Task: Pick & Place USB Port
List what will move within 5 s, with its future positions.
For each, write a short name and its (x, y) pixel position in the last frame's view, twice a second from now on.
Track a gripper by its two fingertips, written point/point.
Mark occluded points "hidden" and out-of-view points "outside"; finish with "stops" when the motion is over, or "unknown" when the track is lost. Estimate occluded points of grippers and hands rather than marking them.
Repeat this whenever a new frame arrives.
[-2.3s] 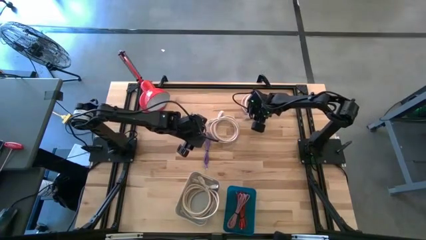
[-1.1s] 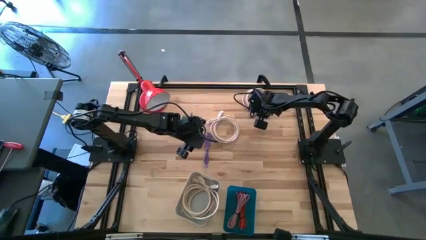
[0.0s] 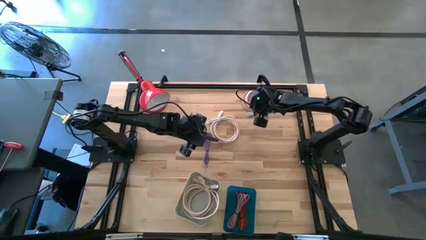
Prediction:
large white coiled cable: (255, 104) (255, 104) (255, 104) (255, 104) (255, 104) (254, 104) (248, 110) (236, 123) (234, 127) stops
robot's left gripper: (207, 135)/(204, 143) (207, 136)/(203, 144) (207, 136)/(203, 144) (207, 134)/(204, 143) (206, 129)/(204, 138) (210, 127)/(207, 135) (217, 124)/(214, 132) (227, 131)/(223, 136) (229, 133)/(225, 137) (235, 134)/(232, 137) (237, 132)/(234, 136)
robot's right gripper: (257, 107)/(257, 107) (255, 106)/(257, 103) (255, 113)/(257, 106) (255, 114)/(257, 107) (254, 117)/(255, 111) (252, 114)/(253, 113) (245, 123)/(245, 121) (239, 142)/(238, 140) (238, 143)/(238, 141) (238, 144)/(238, 143) (239, 146)/(238, 145)

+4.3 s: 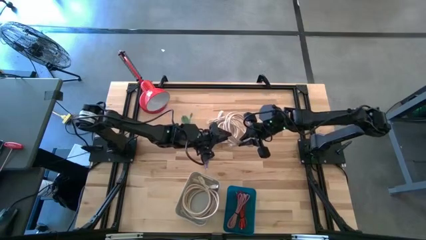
large white coiled cable: (234, 127) (234, 129) (234, 129) (234, 129) (232, 131) (228, 128) (208, 126) (198, 160) (188, 194) (186, 210) (190, 204)
robot's left gripper: (232, 135)/(228, 138) (236, 131)/(233, 135) (237, 132)/(234, 136) (237, 133)/(234, 136) (235, 132)/(235, 134) (233, 129)/(232, 130) (215, 125)/(215, 126) (199, 151)/(198, 152) (189, 185)/(187, 187) (191, 203)/(189, 204) (198, 193)/(195, 194)
robot's right gripper: (238, 144)/(238, 142) (239, 146)/(238, 145) (239, 146)/(238, 145) (239, 146)/(238, 145) (239, 146)/(238, 145) (237, 140)/(236, 130) (243, 118)/(247, 107) stops

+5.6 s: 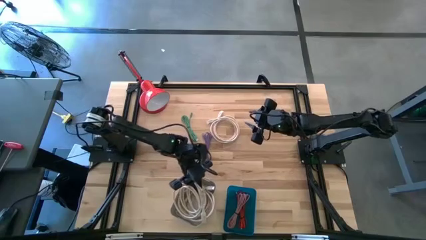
large white coiled cable: (190, 202) (191, 202) (193, 201) (194, 200) (195, 198) stops
robot's left gripper: (200, 192)/(198, 193) (202, 189)/(200, 191) (207, 180)/(200, 188) (205, 180)/(199, 188) (202, 176)/(197, 184) (199, 172)/(193, 181) (197, 147)/(194, 157) (191, 138)/(188, 147) (191, 139)/(188, 149) (190, 127)/(186, 136) (189, 122)/(184, 131)

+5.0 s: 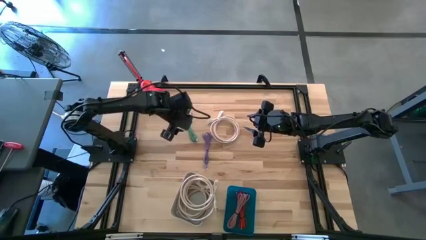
green bundled cable: (190, 128) (190, 128) (190, 128) (190, 128) (190, 128) (190, 128) (190, 128) (191, 126) (196, 124) (212, 132) (218, 136)
robot's left gripper: (189, 122)/(184, 131) (190, 127)/(184, 134) (192, 124)/(186, 132) (191, 129)/(185, 135) (194, 128)/(189, 135) (192, 133)/(190, 136) (190, 135)/(190, 135) (195, 130)/(195, 130) (204, 127)/(204, 127) (219, 133)/(219, 133) (223, 138)/(223, 138)
robot's right gripper: (244, 127)/(246, 117) (244, 128)/(246, 117) (243, 128)/(245, 117) (243, 128)/(244, 118) (243, 128)/(244, 117) (243, 128)/(244, 118) (240, 131)/(241, 121) (237, 135)/(237, 125) (235, 143)/(233, 133) (236, 154)/(231, 143) (232, 157)/(229, 146)

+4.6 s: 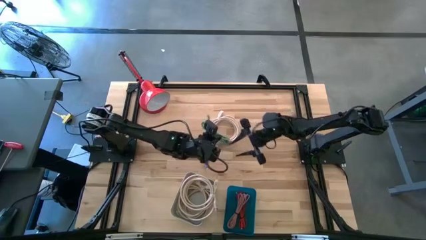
green bundled cable: (215, 134) (218, 137) (222, 140) (225, 144) (227, 146) (227, 146) (228, 145) (231, 160) (237, 182) (232, 199) (234, 207)
robot's left gripper: (221, 135)/(221, 135) (224, 139)/(224, 139) (230, 146)/(230, 146) (232, 146)/(232, 146) (232, 146)/(232, 146) (231, 146)/(231, 147) (230, 139)/(228, 145) (203, 118)/(201, 123) (196, 126)/(193, 131) (185, 144)/(183, 151) (175, 150)/(173, 158)
robot's right gripper: (235, 157)/(230, 146) (232, 157)/(229, 146) (232, 155)/(229, 144) (230, 154)/(228, 143) (229, 149)/(228, 143) (229, 146)/(229, 146) (230, 146)/(230, 145) (236, 158)/(236, 158) (247, 183)/(247, 183) (244, 196)/(244, 196) (244, 216)/(244, 216)

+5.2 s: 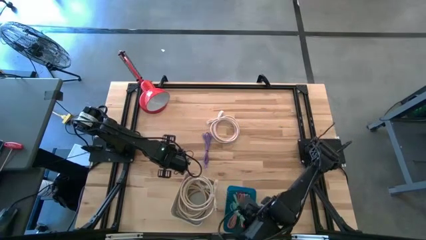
robot's left gripper: (172, 152)/(171, 159) (175, 147)/(173, 154) (175, 146)/(173, 153) (174, 148)/(172, 155) (174, 148)/(172, 155) (175, 147)/(172, 154) (167, 142)/(165, 150) (166, 133)/(165, 141) stops
robot's right gripper: (248, 223)/(248, 223) (242, 213)/(242, 212) (237, 212)/(237, 212) (233, 214)/(233, 214) (232, 219)/(236, 214) (232, 225)/(237, 219) (225, 211)/(226, 204) (231, 157)/(229, 150) (235, 132)/(234, 125) (227, 128)/(227, 123) (230, 140)/(228, 135)

